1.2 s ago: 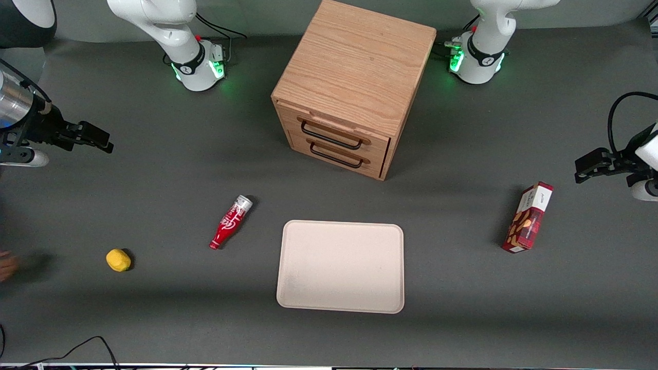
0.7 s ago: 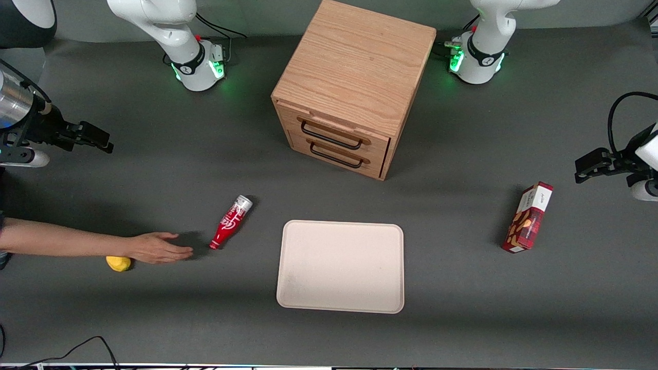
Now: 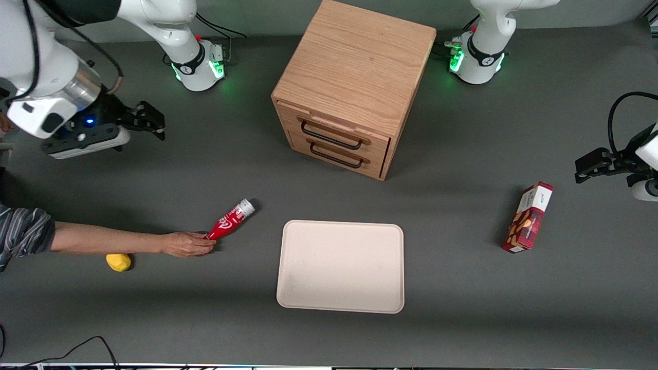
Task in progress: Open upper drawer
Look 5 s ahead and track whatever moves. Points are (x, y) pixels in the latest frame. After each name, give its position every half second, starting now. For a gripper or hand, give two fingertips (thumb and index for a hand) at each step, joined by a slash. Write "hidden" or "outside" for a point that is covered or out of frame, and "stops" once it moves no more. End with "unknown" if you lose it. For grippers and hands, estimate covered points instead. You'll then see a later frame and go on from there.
wooden upper drawer with black handle: (349, 92) (349, 92) (349, 92) (349, 92) (349, 92) (348, 93) (343, 106) (335, 125) (328, 143) (322, 156) (318, 166)
human hand: (205, 235)/(216, 242) (204, 236)/(216, 243) (105, 233)/(113, 240) outside outside outside outside outside outside outside outside
gripper: (122, 148)/(161, 138) (190, 171)/(222, 146) (263, 188)/(281, 155) (306, 177)/(320, 144) (320, 171)/(331, 140) (322, 172)/(333, 141) (315, 182)/(327, 153) (300, 206)/(315, 177) (287, 225)/(304, 196) (278, 238)/(296, 208) (268, 247)/(286, 217)

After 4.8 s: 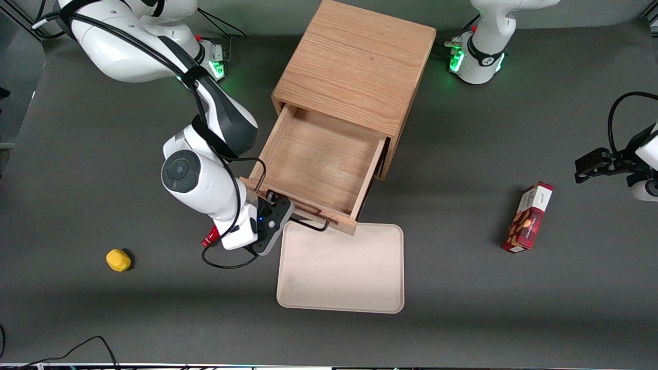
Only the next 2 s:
gripper: (269, 246)/(287, 216) (271, 245)/(289, 215) (267, 249)/(287, 216) (194, 218)/(224, 184) (114, 158)/(154, 148)

